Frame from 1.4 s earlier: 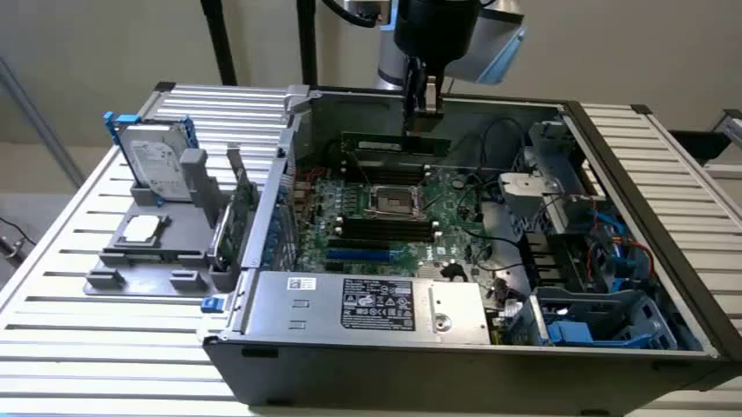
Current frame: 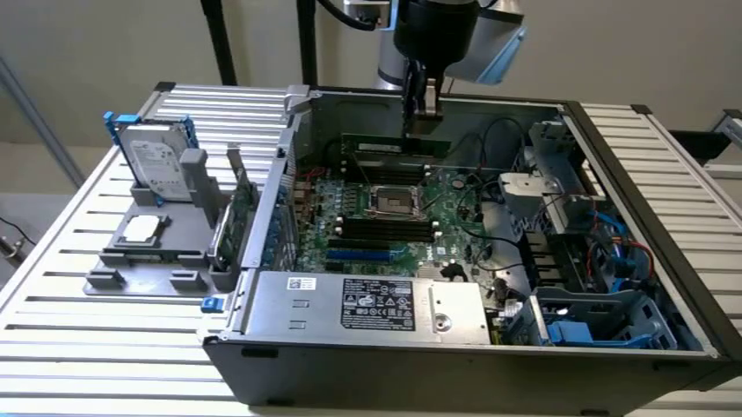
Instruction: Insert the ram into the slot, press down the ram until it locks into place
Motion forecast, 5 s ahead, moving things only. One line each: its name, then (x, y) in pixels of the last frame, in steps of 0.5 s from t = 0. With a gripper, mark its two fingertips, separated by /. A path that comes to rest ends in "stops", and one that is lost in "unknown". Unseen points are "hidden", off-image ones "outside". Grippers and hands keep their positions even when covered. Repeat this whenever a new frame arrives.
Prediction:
green RAM stick: (395, 146) (395, 152) (394, 158) (393, 164) (393, 172) (393, 181) (393, 189) (393, 197) (392, 202) (392, 207) (391, 212)
gripper: (410, 140)/(410, 142) (409, 146)/(409, 147) (407, 152)/(408, 153) (406, 158)/(407, 159) (406, 165)/(406, 166) (410, 180)/(410, 182) (409, 187)/(409, 188) (408, 192)/(408, 193) (406, 197)/(407, 198) (405, 201)/(405, 203) (404, 206)/(404, 208)

